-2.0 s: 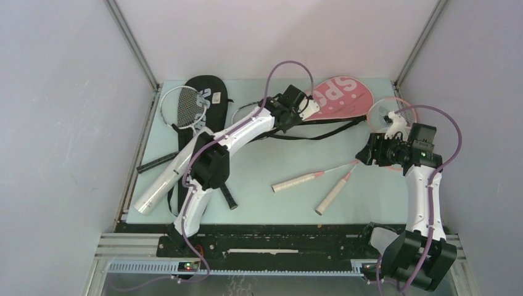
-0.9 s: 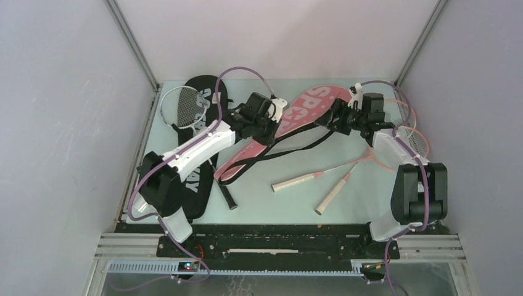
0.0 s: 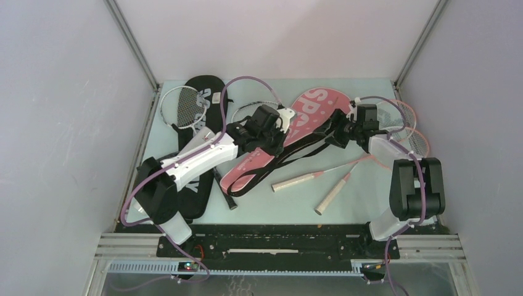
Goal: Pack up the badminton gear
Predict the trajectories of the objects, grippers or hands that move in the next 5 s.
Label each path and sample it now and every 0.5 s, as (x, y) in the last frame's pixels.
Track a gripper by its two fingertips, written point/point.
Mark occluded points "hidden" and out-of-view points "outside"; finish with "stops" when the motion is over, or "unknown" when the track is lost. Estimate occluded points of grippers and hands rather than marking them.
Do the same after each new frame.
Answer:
pink and black racket bag: (291, 137) (292, 140) (293, 142) (293, 145) (292, 152) (292, 154) (290, 155) (289, 159) (280, 147) (271, 136) (271, 137)
robot's left gripper: (282, 150)/(282, 150) (283, 149)/(283, 149) (285, 151)/(285, 151) (282, 153)/(282, 153) (277, 135)/(291, 152) (289, 131)/(304, 148) (293, 135)/(299, 141) (293, 136)/(293, 136) (281, 122)/(281, 122) (269, 111)/(269, 111) (268, 112)/(268, 112)
robot's right gripper: (315, 131)/(325, 139) (320, 131)/(329, 139) (321, 129)/(329, 138) (317, 126)/(317, 126) (308, 121)/(308, 121) (304, 121)/(304, 121) (304, 122)/(304, 122) (308, 120)/(311, 125) (312, 116)/(318, 120) (315, 125)/(323, 125) (307, 129)/(315, 129)

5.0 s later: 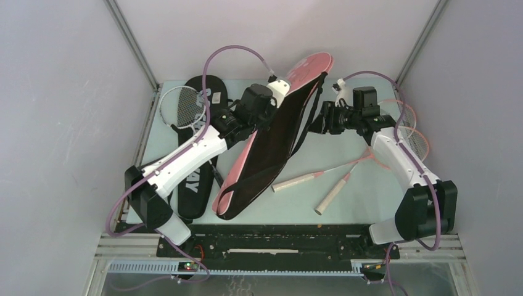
pink and black racket bag: (271, 137) (271, 137) (260, 132) (251, 127) (247, 131) (257, 139) (260, 144) (265, 137) (264, 138) (261, 137) (256, 137)
robot's left gripper: (268, 112)/(268, 112) (268, 112)/(268, 112) (251, 103)/(251, 103) (236, 96)/(236, 96) (243, 99)/(243, 99) (255, 110)/(255, 110) (258, 114)/(258, 114) (258, 108)/(258, 108) (258, 109)/(258, 109) (251, 104)/(251, 104) (245, 105)/(245, 105)
robot's right gripper: (307, 129)/(315, 129) (298, 132)/(305, 131) (310, 135)/(317, 134) (318, 135)/(327, 132) (300, 153)/(311, 146) (293, 142)/(307, 133) (278, 167)/(284, 155) (262, 200)/(261, 183) (251, 209)/(250, 194) (254, 207)/(254, 207) (263, 220)/(263, 220)

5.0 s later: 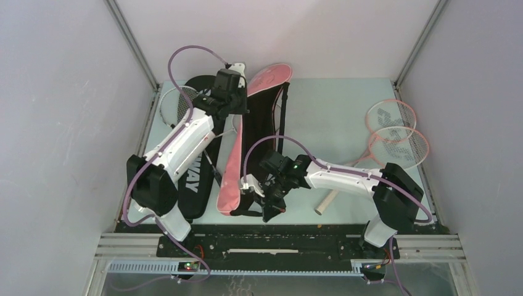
robot's left gripper: (244, 105)/(244, 105) (242, 101)/(242, 101) (241, 101)/(241, 101) (243, 99)/(243, 99) (248, 101)/(248, 101) (249, 107)/(249, 107) (251, 107)/(251, 107) stops
robot's right gripper: (264, 221)/(264, 221) (270, 224)/(270, 224) (271, 220)/(272, 214) (270, 216)/(270, 199) (274, 194)/(274, 179) (306, 142)/(318, 133) (355, 141)/(372, 144) (356, 158)/(370, 164) (358, 155)/(368, 162) (362, 153)/(364, 155) (363, 153)/(363, 153)

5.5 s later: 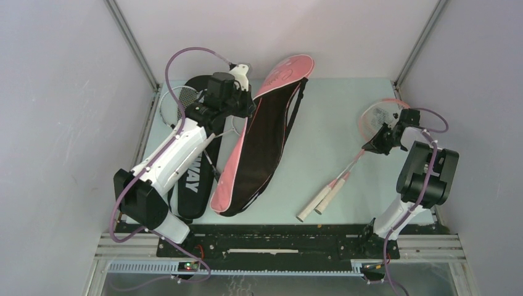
pink and black racket bag: (261, 134) (260, 132) (256, 128) (256, 125) (257, 125) (257, 125) (257, 125) (259, 127) (265, 132) (269, 143) (273, 145)
pink badminton racket: (356, 158) (341, 153) (321, 149) (304, 144) (303, 141) (304, 139) (302, 147) (291, 167) (283, 175) (282, 173) (283, 166)
robot's left gripper: (255, 106)/(255, 106) (248, 103)/(248, 103) (246, 101)/(246, 101) (247, 99)/(247, 99) (250, 99)/(250, 99) (250, 99)/(250, 99) (250, 98)/(250, 98) (256, 96)/(256, 96) (266, 109)/(266, 109) (272, 116)/(272, 116) (278, 123)/(278, 123)
robot's right gripper: (364, 148)/(364, 148) (352, 137)/(352, 137) (330, 135)/(330, 135) (305, 132)/(305, 132) (304, 129)/(304, 129) (311, 125)/(311, 125) (307, 132)/(307, 132) (291, 155)/(291, 155) (282, 160)/(282, 160) (283, 158)/(283, 158) (284, 145)/(284, 145)

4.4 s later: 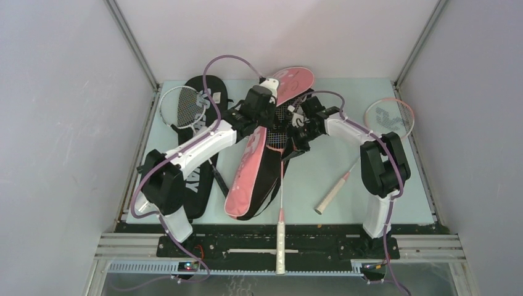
pink and black racket bag: (269, 142) (272, 144) (273, 145) (278, 146) (287, 145) (287, 143) (290, 151) (283, 147) (282, 142) stops
pink badminton racket: (282, 174) (283, 167) (284, 160) (285, 155) (289, 147) (291, 143) (294, 149) (288, 146) stops
robot's left gripper: (272, 116)/(272, 116) (277, 122)/(277, 122) (283, 127)/(283, 127) (285, 130)/(285, 130) (290, 129)/(290, 129) (289, 126)/(289, 126) (287, 130)/(287, 130) (280, 124)/(280, 124) (276, 114)/(276, 114) stops
robot's right gripper: (282, 159)/(282, 159) (284, 145)/(284, 145) (281, 142)/(281, 142) (283, 136)/(283, 136) (288, 127)/(288, 127) (290, 121)/(290, 121) (291, 113)/(293, 115) (302, 133)/(308, 135) (295, 171)/(301, 170) (305, 169)/(312, 168) (303, 175)/(312, 174)

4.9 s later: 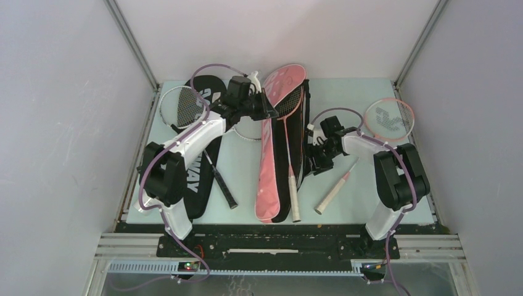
pink and black racket bag: (284, 142) (283, 141) (282, 140) (280, 139) (279, 140) (280, 140) (288, 145) (293, 148) (291, 145) (282, 142) (280, 142)
robot's right gripper: (304, 175)/(313, 174) (303, 176)/(309, 174) (318, 173)/(318, 173) (330, 167)/(330, 167) (327, 154)/(327, 154) (326, 145)/(326, 145) (320, 145)/(320, 145) (315, 159)/(315, 159) (320, 155)/(320, 155) (335, 151)/(335, 151) (331, 150)/(331, 150)

